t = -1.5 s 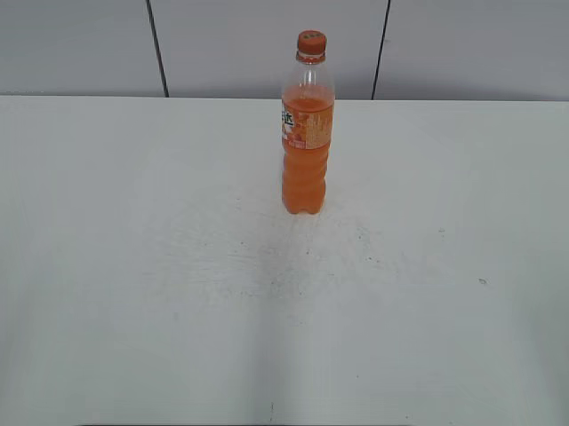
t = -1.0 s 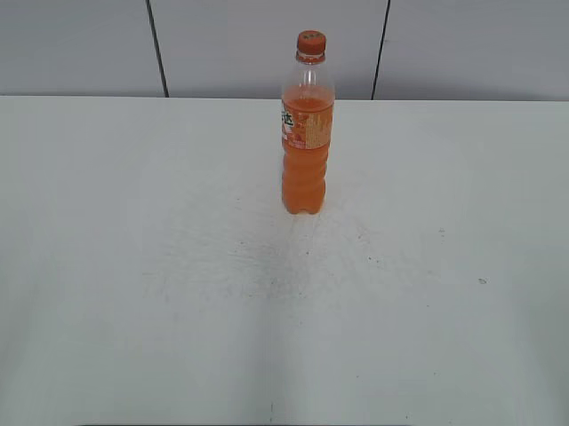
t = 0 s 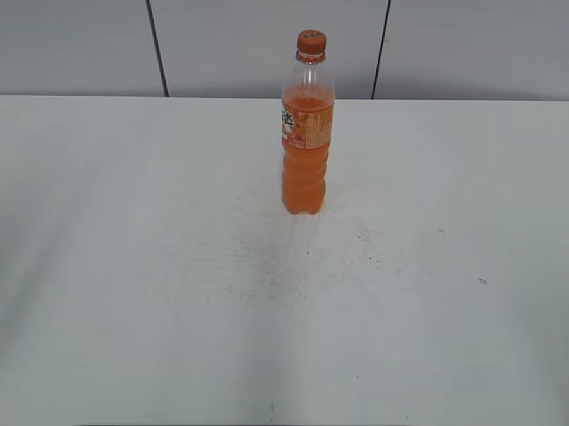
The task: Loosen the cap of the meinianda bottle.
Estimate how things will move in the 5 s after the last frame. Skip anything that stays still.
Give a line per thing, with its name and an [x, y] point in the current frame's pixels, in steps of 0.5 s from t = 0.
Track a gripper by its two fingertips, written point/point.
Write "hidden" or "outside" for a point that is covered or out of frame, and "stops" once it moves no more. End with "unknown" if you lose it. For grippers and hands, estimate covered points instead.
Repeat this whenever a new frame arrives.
orange soda bottle: [307, 132] [307, 132] [307, 132] [307, 132] [307, 132] [307, 132] [307, 136] [307, 141] [299, 150] [315, 188] [311, 195]
orange bottle cap: [311, 42] [311, 42] [311, 42] [311, 42] [311, 42] [311, 42] [312, 48] [313, 53] [307, 53] [326, 94] [320, 102]
robot's left gripper: outside outside [126, 89]/[163, 109] [187, 122]/[202, 152] [255, 122]/[264, 158] [314, 123]/[323, 155] [336, 132]/[344, 153] [338, 139]/[344, 156] [328, 147]/[335, 169] [343, 180]/[354, 205] [339, 189]/[351, 212]

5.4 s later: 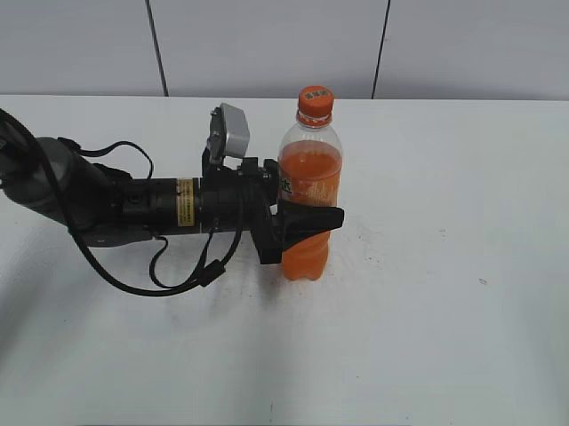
robot's right gripper: outside outside outside outside outside [403, 32]/[464, 47] [304, 60]/[366, 77] [284, 86]/[344, 100] [284, 94]/[337, 106] [290, 107]/[335, 116] [297, 108]/[325, 113]

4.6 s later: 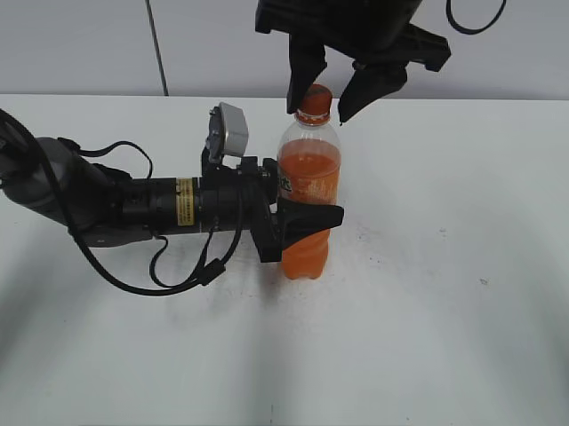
orange bottle cap: [314, 99] [313, 99] [313, 100] [312, 101] [378, 94] [447, 87] [493, 157] [515, 235] [503, 256] [497, 264] [497, 264]
robot's left gripper: [336, 186]/[347, 209] [335, 186]/[347, 208] [336, 188]/[347, 211] [336, 190]/[347, 214] [337, 191]/[347, 216] [337, 192]/[347, 216] [337, 192]/[347, 216] [337, 192]/[347, 217] [338, 192]/[348, 217] [338, 192]/[348, 217] [336, 190]/[349, 223]
robot's right gripper: [292, 107]/[333, 115] [296, 108]/[325, 113] [299, 119]/[314, 106] [305, 123]/[308, 103] [307, 89]/[311, 68] [397, 65]/[419, 55] [493, 182]/[516, 182] [492, 243]/[514, 244] [487, 262]/[508, 262] [479, 275]/[515, 276] [481, 214]/[518, 216]

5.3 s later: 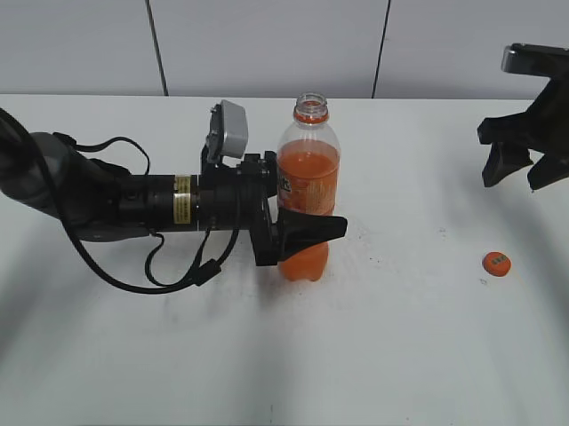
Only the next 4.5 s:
robot's left gripper: [337, 185]/[350, 219] [342, 114]/[358, 153] [330, 8]/[354, 55] outside [74, 91]/[131, 100] outside/[41, 173] outside outside stops
robot's right gripper: [485, 187]/[523, 189] [490, 139]/[528, 141] [501, 97]/[540, 99] [515, 78]/[555, 81] [519, 71]/[559, 75] [565, 86]/outside outside outside stops

